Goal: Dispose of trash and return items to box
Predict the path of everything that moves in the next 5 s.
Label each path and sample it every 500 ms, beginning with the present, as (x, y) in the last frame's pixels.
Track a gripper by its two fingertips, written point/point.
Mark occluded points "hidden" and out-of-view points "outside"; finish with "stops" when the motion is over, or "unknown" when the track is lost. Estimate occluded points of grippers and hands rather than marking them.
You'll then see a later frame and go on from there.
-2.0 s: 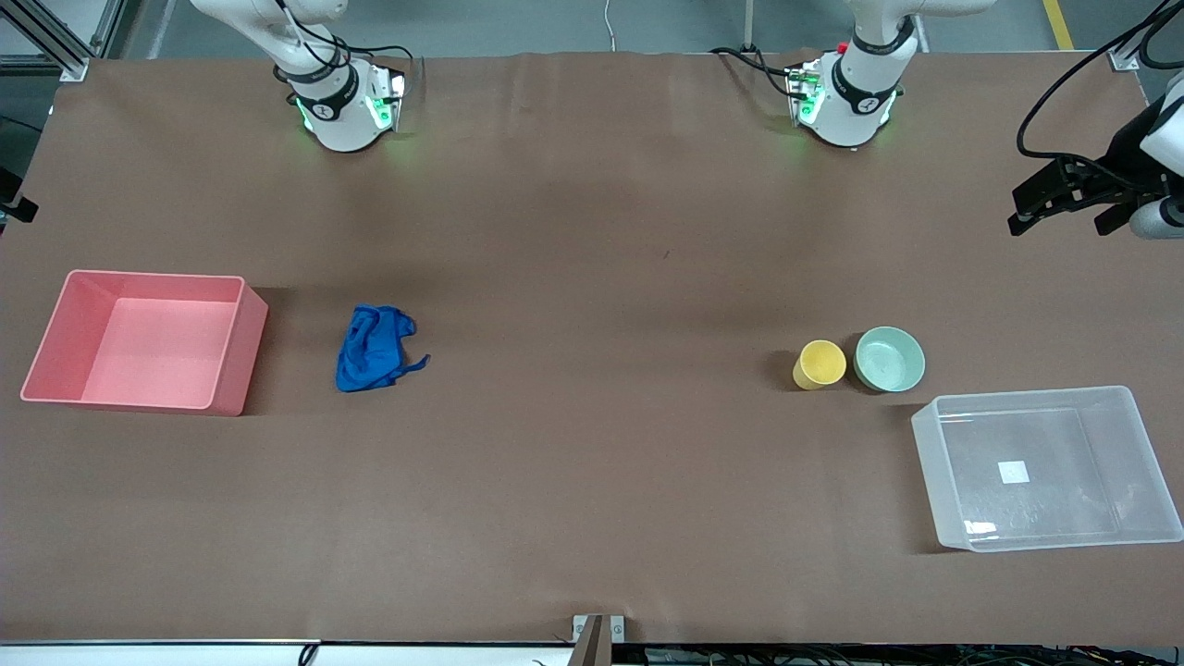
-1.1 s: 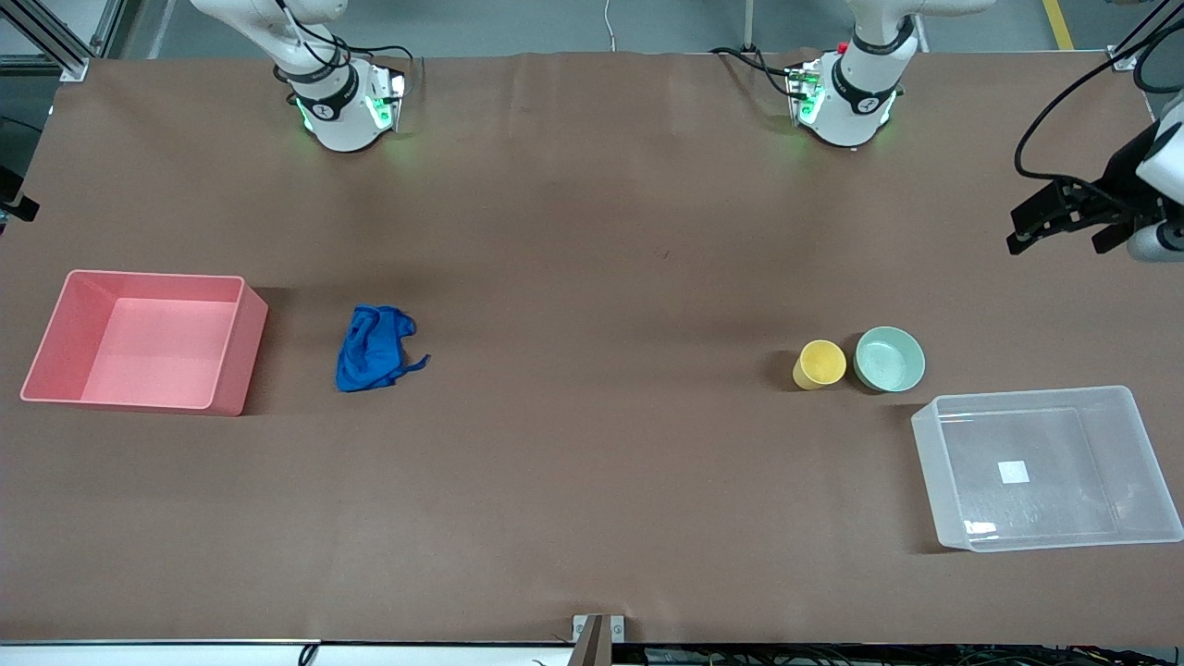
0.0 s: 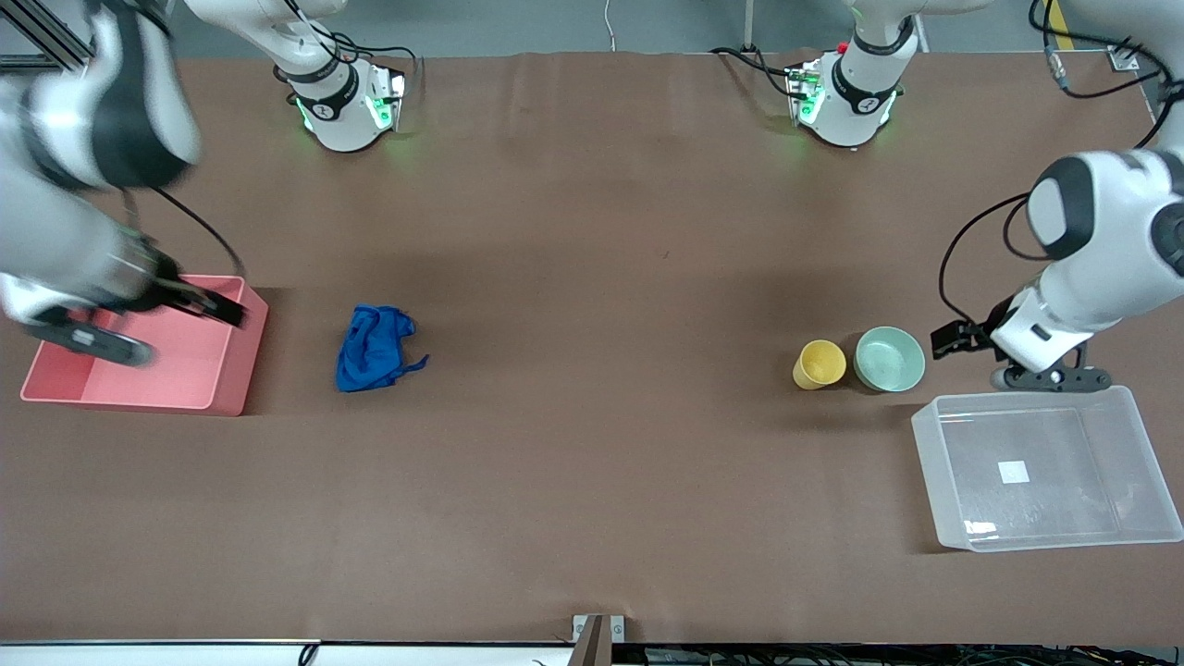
blue cloth: (376, 348) (376, 348) (376, 348) (341, 337) (282, 318) (223, 299) (200, 311) (188, 332) (176, 354) stops
mint green bowl: (890, 359) (890, 359) (887, 359) (910, 373) (952, 397) (994, 421) (1003, 438) (1000, 453) (997, 467) stops
robot's left gripper: (936, 356)/(993, 357) (902, 372)/(952, 374) (883, 367)/(927, 369) (893, 369)/(901, 369) (943, 369)/(946, 369) (1032, 420)/(1034, 421) (1044, 470)/(1046, 471) (1037, 467)/(1040, 468) (1032, 478)/(1059, 481) (979, 442)/(1042, 451) (859, 361)/(911, 368)
robot's right gripper: (183, 302)/(242, 321) (303, 348)/(348, 366) (335, 346)/(377, 361) (359, 349)/(372, 353) (349, 343)/(355, 345) (231, 295)/(238, 296) (94, 286)/(102, 286) (128, 322)/(135, 322) (113, 335)/(154, 333) (52, 309)/(116, 312) outside/(51, 248)

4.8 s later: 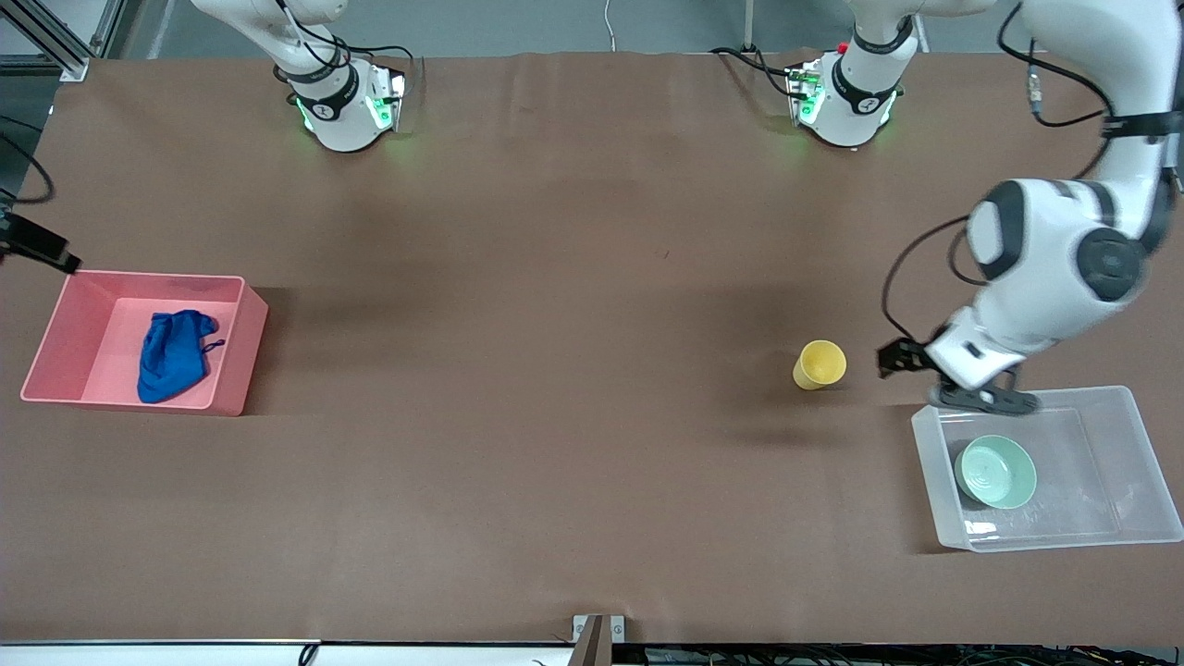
yellow cup: (820, 364) (820, 364) (844, 376) (869, 388) (915, 406) (1017, 444) (1022, 458) (1007, 461) stops
robot's left gripper: (888, 376)/(943, 383) (841, 353)/(885, 358) (831, 369)/(853, 372) (845, 382)/(846, 382) (934, 413)/(936, 413) (1053, 458)/(1055, 458) (1036, 470)/(1038, 471) (1023, 469)/(1027, 470) (1021, 477)/(1058, 483) (1044, 460)/(1112, 473) (1040, 373)/(1115, 387)
robot's right gripper: (10, 262)/(78, 270) outside/(35, 233) outside/(43, 233) outside/(42, 233) stops

